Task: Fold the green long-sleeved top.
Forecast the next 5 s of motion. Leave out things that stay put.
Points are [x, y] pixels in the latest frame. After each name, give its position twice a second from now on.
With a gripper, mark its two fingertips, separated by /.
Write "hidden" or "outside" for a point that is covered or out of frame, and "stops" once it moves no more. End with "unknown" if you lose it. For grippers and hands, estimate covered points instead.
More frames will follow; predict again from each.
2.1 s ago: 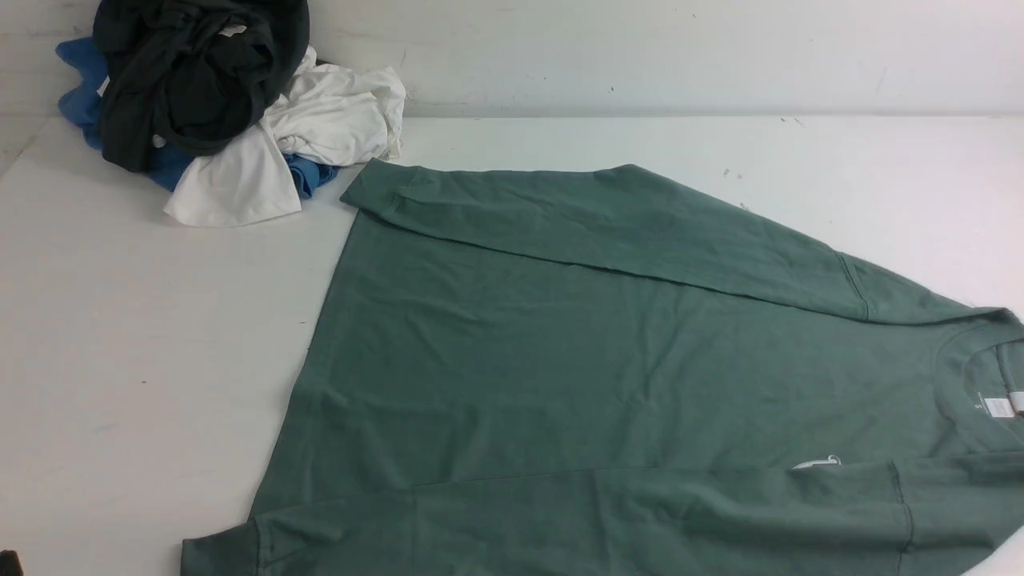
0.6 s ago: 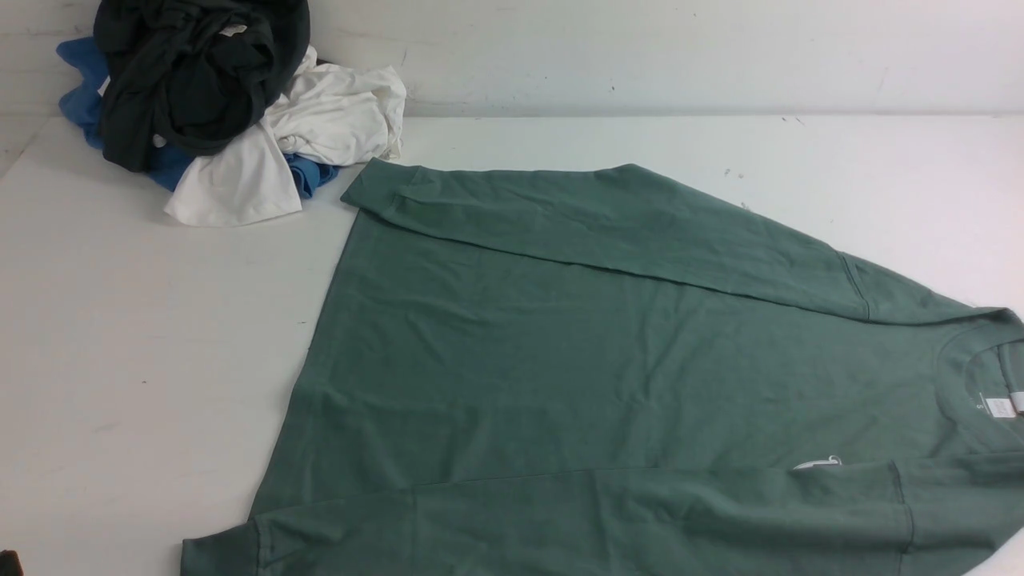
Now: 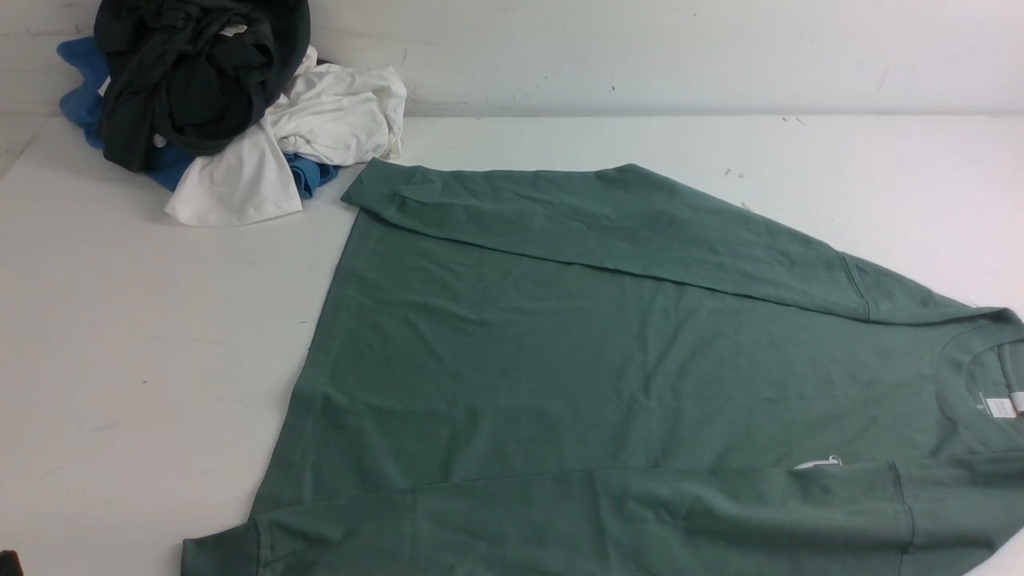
robot's left gripper: [14, 572]/[14, 572] [14, 572]/[14, 572] [60, 552]/[60, 552] [86, 532]/[86, 532] [62, 432]/[62, 432] [130, 532]/[154, 538] [186, 550]/[235, 555] [204, 545]/[210, 546] [199, 467]/[206, 468] [256, 353]/[262, 356] [256, 353]/[262, 355]
robot's right gripper: outside outside outside outside outside [943, 418]/[943, 418] [904, 495]/[904, 495] [906, 494]/[906, 494] [927, 467]/[927, 467] [945, 459]/[963, 455] [873, 490]/[919, 480]

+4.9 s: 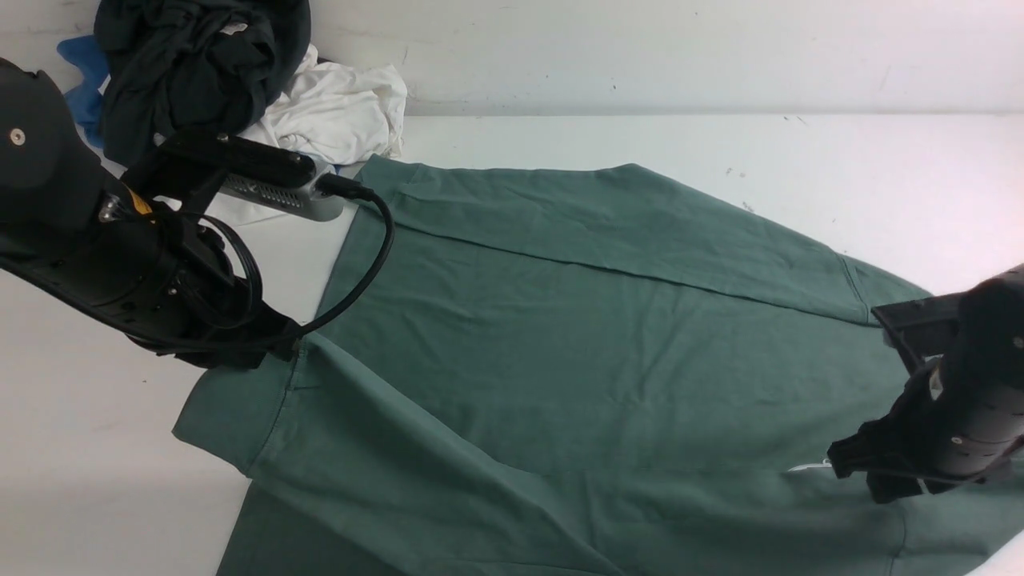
robot's left gripper: [256, 353]/[262, 355] [256, 353]/[262, 355] [257, 350]/[263, 352] [313, 239]/[319, 240] [358, 257]/[368, 260] [369, 177]/[416, 184] [346, 187]/[389, 186] [361, 194]/[388, 192] [368, 176]/[371, 176] [365, 181]/[369, 182] [323, 195]/[328, 196]
robot's right gripper: [879, 493]/[926, 483] [875, 482]/[901, 477] [906, 467]/[908, 466] [1001, 461]/[1004, 461] [992, 452]/[995, 451] [975, 309]/[1020, 302] [937, 263]/[981, 258] [900, 275]/[941, 270] [900, 275]/[941, 269] [904, 273]/[945, 267] [953, 257]/[999, 250]

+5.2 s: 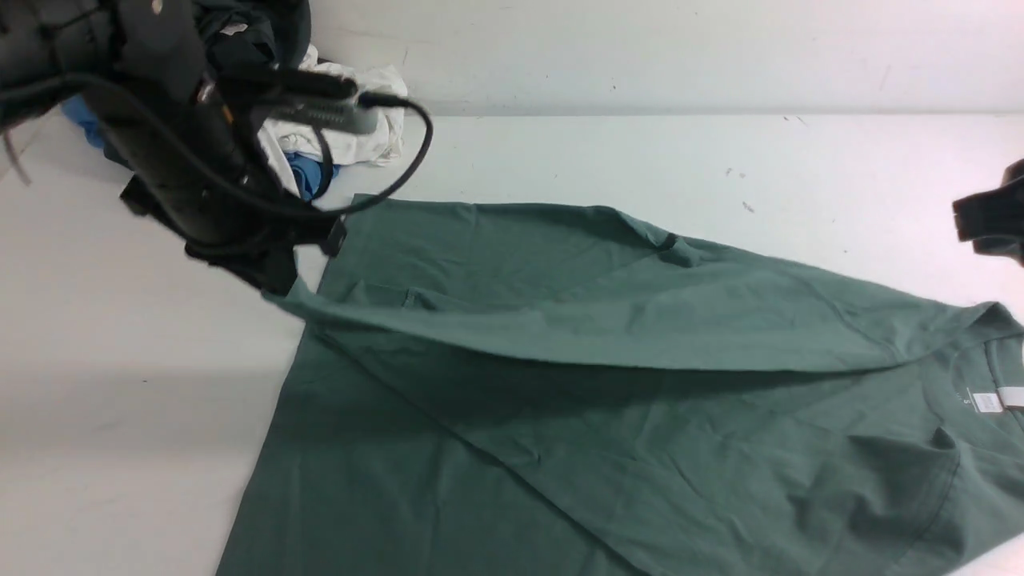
green long-sleeved top: [608, 408] [607, 411] [606, 411] [606, 411] [592, 418] [570, 427] [570, 427] [561, 390] [549, 340] [554, 318] [569, 308]
robot's left gripper: [286, 288]/[291, 289] [267, 408]/[284, 414] [269, 486]/[311, 534] outside outside outside outside [191, 526]/[191, 528] [187, 203]/[189, 205] [252, 185]/[254, 187] [295, 203]/[297, 205]
robot's right gripper: [983, 235]/outside [956, 317]/[1002, 302] [912, 428]/[949, 401] [921, 555]/[952, 521] [921, 566]/[953, 511] outside outside [880, 481]/[881, 476] [835, 317]/[836, 314] [776, 250]/[778, 248] [767, 259]/[769, 257]

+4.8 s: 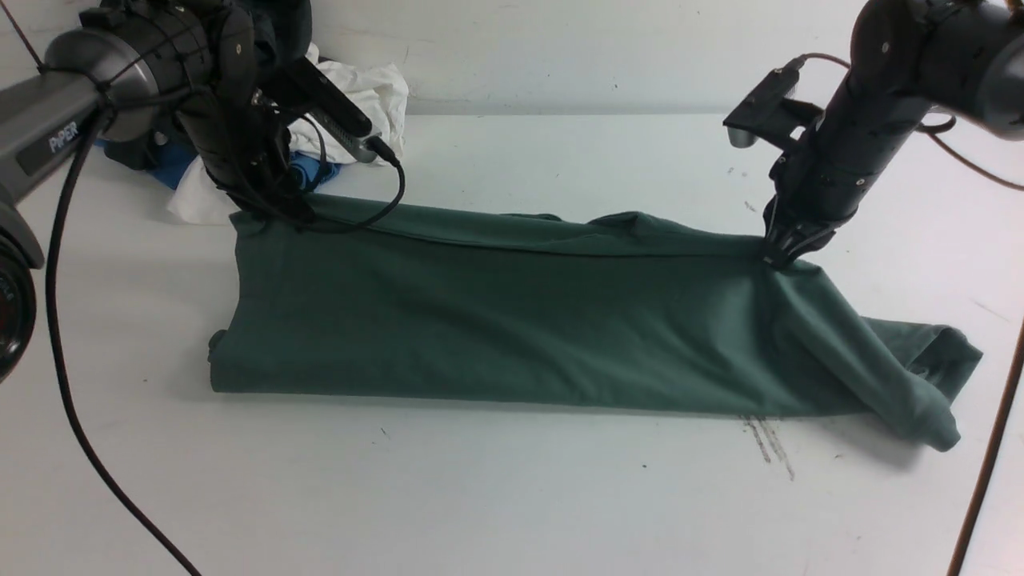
green long-sleeved top: [568, 315] [570, 298] [570, 298] [570, 298] [564, 296] [546, 288] [546, 300] [550, 363] [549, 405] [542, 417] [538, 418]
robot's left gripper: [278, 208]/[279, 210] [306, 202]/[316, 209] [256, 175]/[303, 193] [338, 260]/[341, 262] [332, 331]/[332, 331] [325, 345]/[325, 345] [327, 345]/[327, 345] [312, 395]/[312, 395] [273, 456]/[273, 456] [286, 412]/[286, 412] [296, 447]/[296, 447]
robot's right gripper: [771, 263]/[773, 261] [763, 251]/[767, 248] [768, 233]/[799, 218] [725, 216]/[758, 200] [572, 280]/[577, 277] [591, 221]/[592, 220] [696, 271]/[698, 270] [717, 323]/[719, 322] [816, 421]/[818, 420] [994, 409]/outside [941, 491]/[1012, 478]

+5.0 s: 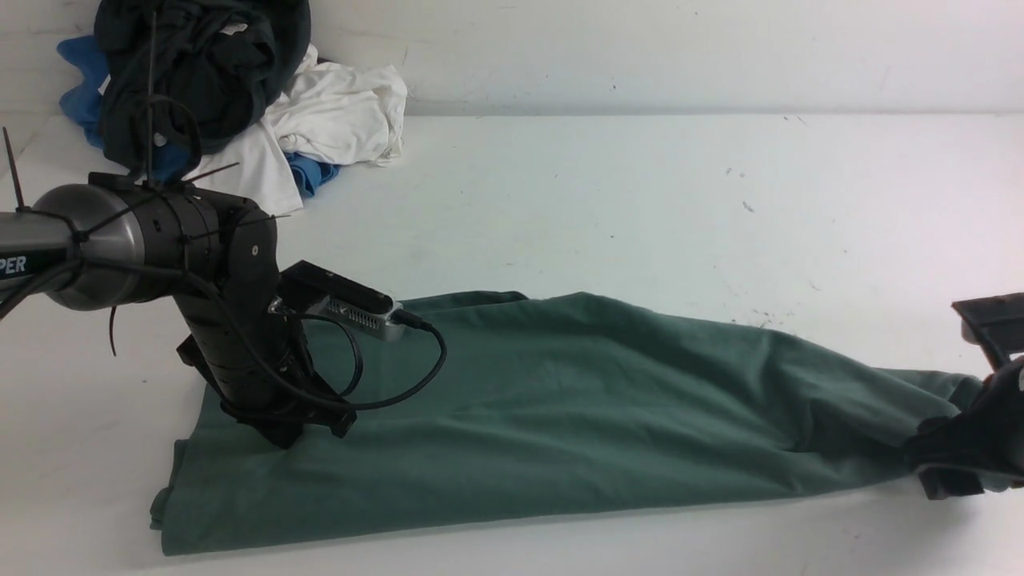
green long-sleeved top: [538, 418] [538, 412] [543, 411] [563, 418] [559, 418] [546, 416] [764, 419] [779, 416] [751, 416] [742, 418] [741, 421]
robot's left gripper: [296, 447]/[296, 447] [295, 445]/[295, 445] [295, 444]/[295, 444] [295, 444]/[295, 444] [295, 444]/[295, 444] [296, 444]/[296, 444] [299, 393]/[300, 393] [295, 340]/[295, 340] [296, 355]/[296, 355] [444, 374]/[444, 374] [606, 439]/[606, 439]
robot's right gripper: [941, 491]/[1012, 478] [1002, 422]/[1009, 421] [989, 417]/[997, 417] outside [973, 413]/outside [922, 432]/[962, 429] outside [934, 216]/[942, 214] [625, 365]/[641, 360] [790, 260]/[850, 234] [875, 444]/[876, 444]

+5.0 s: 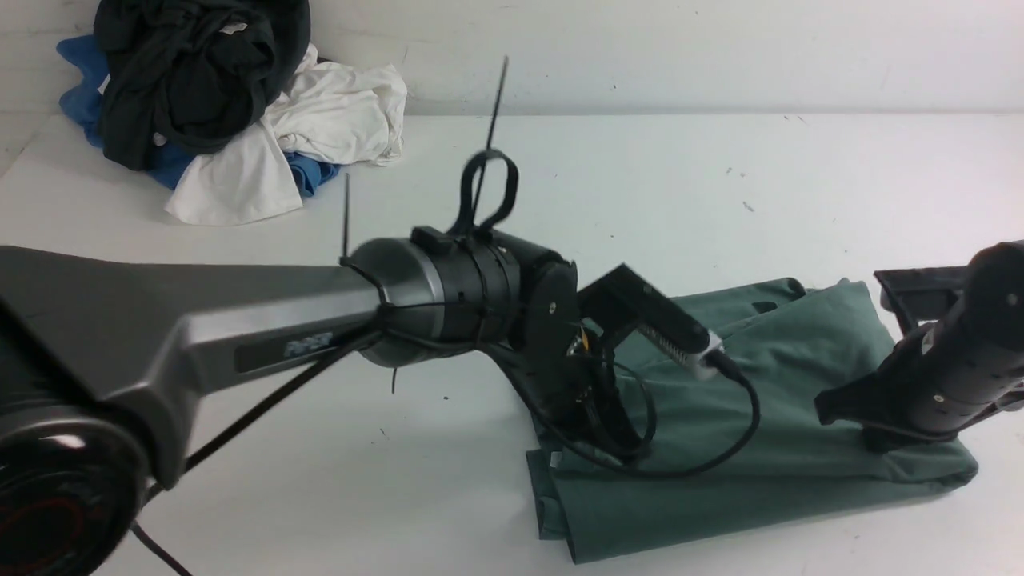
green long-sleeved top: [741, 421] [634, 374] [601, 363] [592, 360] stops
robot's left gripper: [606, 439]/[606, 439] [489, 379]/[489, 379] [409, 217]/[409, 217] [39, 403]/[40, 403] outside outside outside outside outside outside outside/[0, 494]
robot's right gripper: [875, 444]/[876, 444] [735, 407]/[735, 407] [742, 199]/[742, 199] [990, 116]/[991, 115] outside outside outside outside stops

